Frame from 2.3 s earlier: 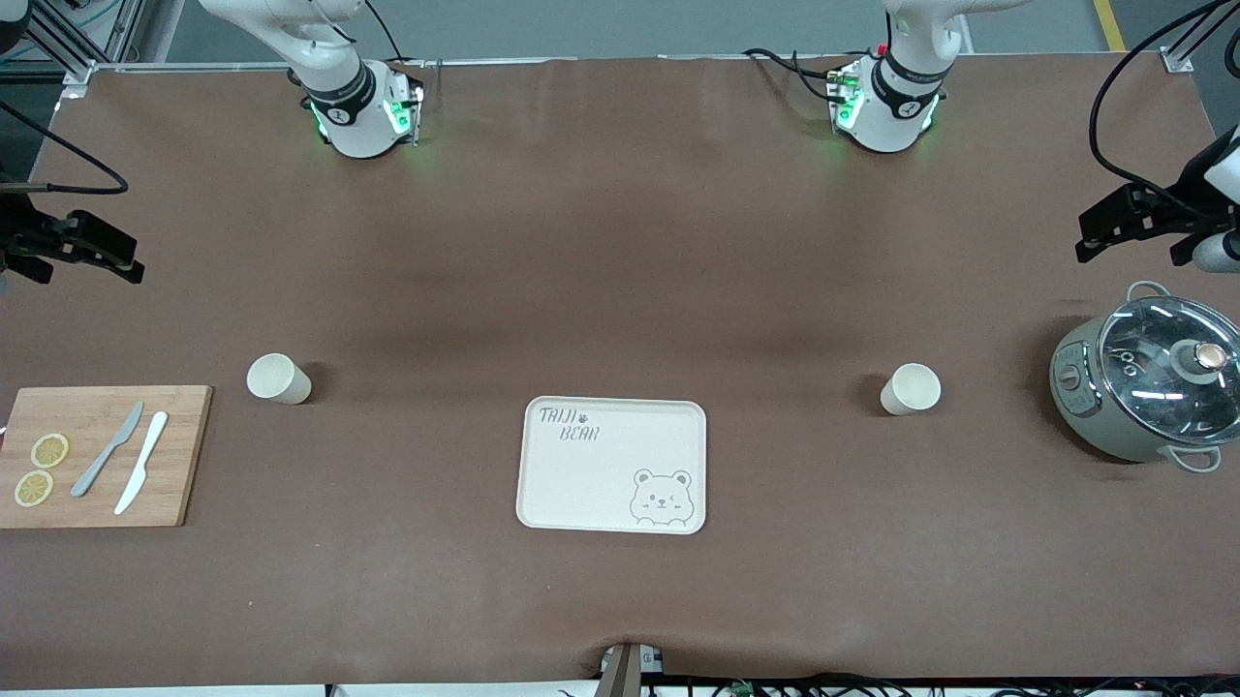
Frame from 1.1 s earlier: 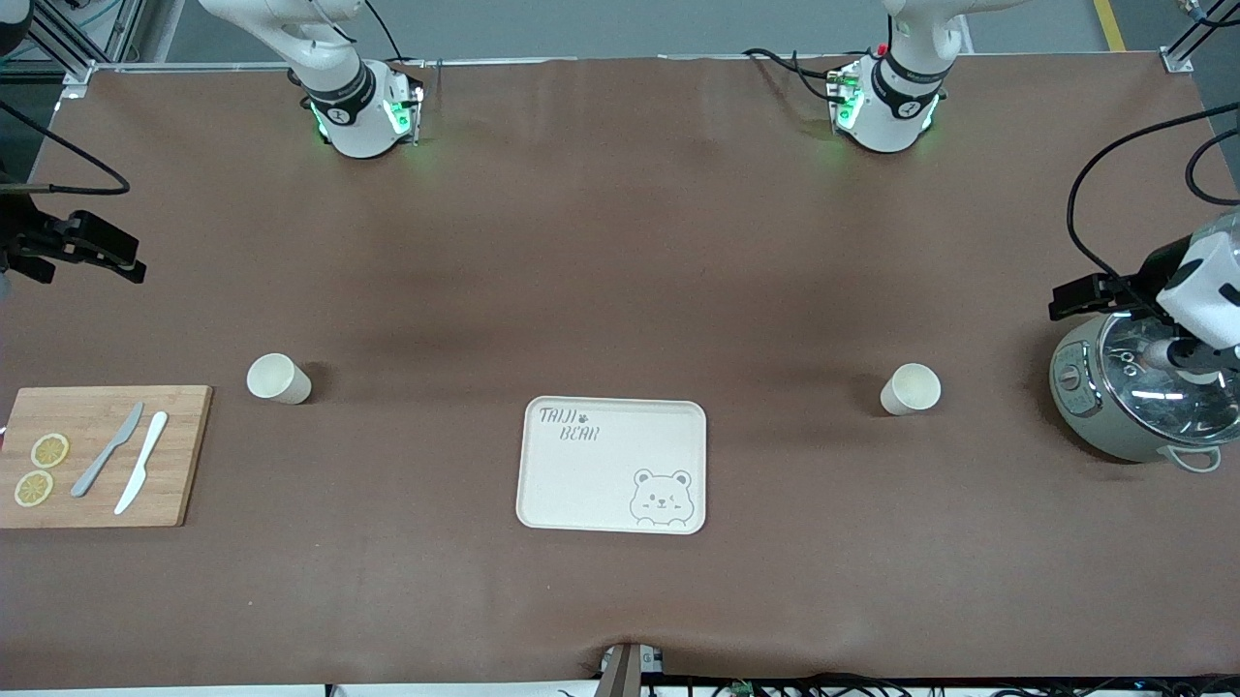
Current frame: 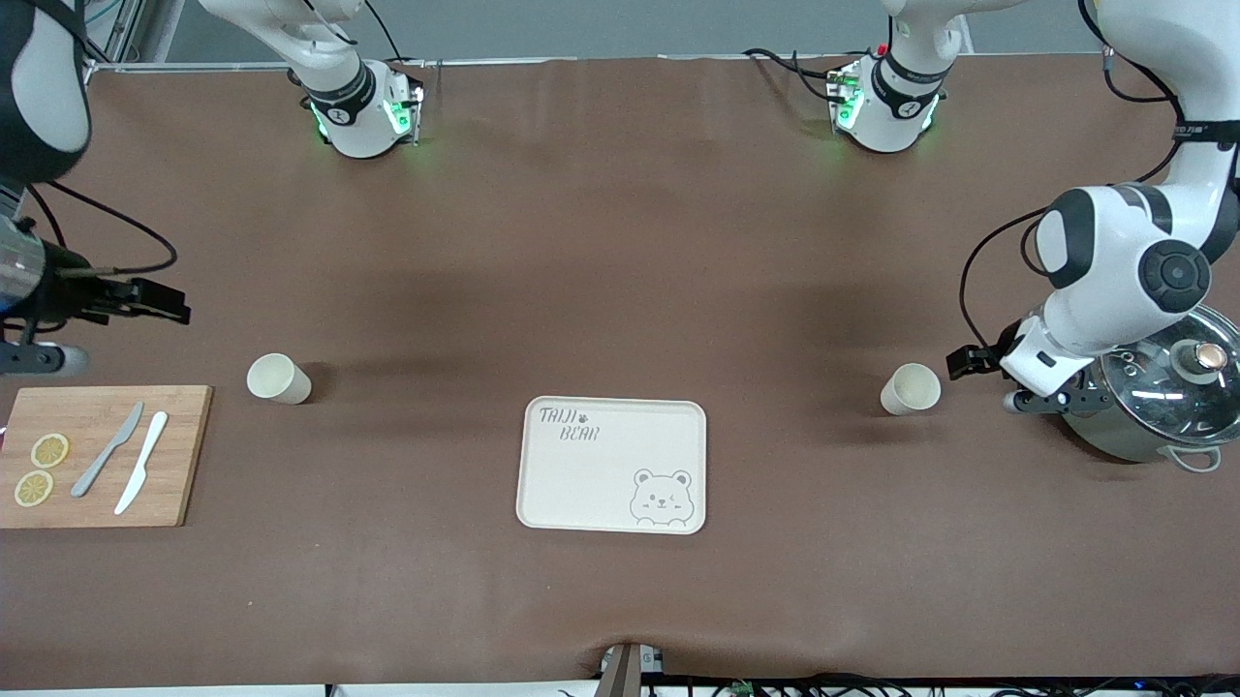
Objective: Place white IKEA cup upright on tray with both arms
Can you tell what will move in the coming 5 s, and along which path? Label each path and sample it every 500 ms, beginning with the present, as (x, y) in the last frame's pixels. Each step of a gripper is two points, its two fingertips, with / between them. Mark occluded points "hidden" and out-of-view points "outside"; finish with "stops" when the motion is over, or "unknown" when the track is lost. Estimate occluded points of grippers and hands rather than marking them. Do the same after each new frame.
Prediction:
white cup: (279, 379) (279, 379) (279, 379) (279, 379) (279, 379) (283, 379) (307, 379) (331, 378) (377, 382) (469, 397) (545, 410)
white cup: (911, 389) (911, 389) (910, 392) (907, 398) (884, 417) (820, 438) (768, 440) (717, 442) (681, 444) stops
robot's left gripper: (953, 375)/(1002, 373) (932, 386)/(973, 385) (920, 397)/(944, 397) (928, 400)/(930, 400) (907, 422)/(909, 422) (833, 443)/(835, 443) (761, 447)/(763, 446) (704, 445)/(706, 445) (695, 444)/(697, 443) (690, 452)/(714, 449) (720, 465)/(776, 453)
robot's right gripper: (112, 318)/(186, 318) (150, 345)/(216, 347) (178, 353)/(236, 357) (195, 367)/(250, 371) (236, 370)/(268, 373) (256, 368)/(264, 369) (258, 360)/(261, 360) (270, 367)/(272, 367) (356, 374)/(359, 374) (447, 386)/(448, 387) (537, 398)/(539, 399)

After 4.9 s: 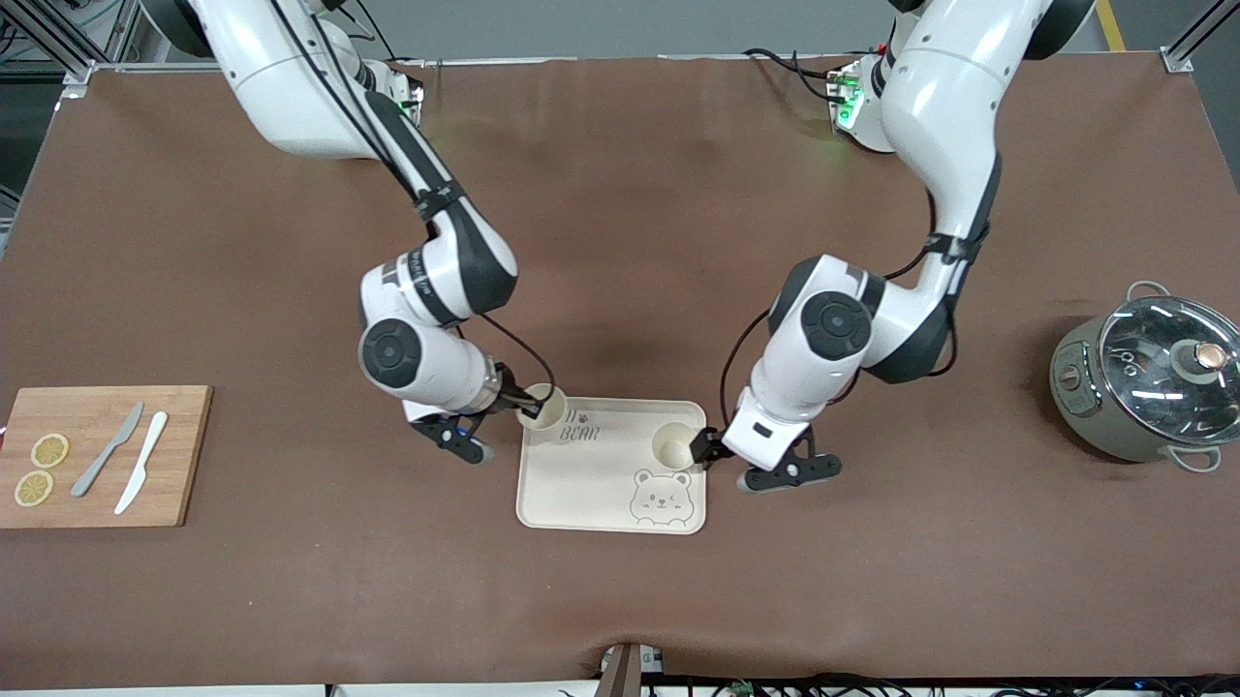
robot's left gripper: (704, 464)/(758, 454) (834, 463)/(891, 440) (945, 442)/(1006, 417) (1008, 379)/(1073, 353) (1045, 283)/(1121, 265) (1033, 234)/(1112, 223) (1030, 222)/(1109, 211) (1028, 223)/(1106, 213) (1025, 237)/(1102, 227) stops
robot's right gripper: (522, 399)/(524, 400) (562, 399)/(564, 400) (545, 409)/(547, 410) (522, 394)/(553, 410) (491, 376)/(543, 402) (385, 360)/(441, 391) (303, 340)/(369, 358) (197, 312)/(267, 316) (110, 280)/(184, 272) (114, 244)/(188, 233) (76, 249)/(159, 240)

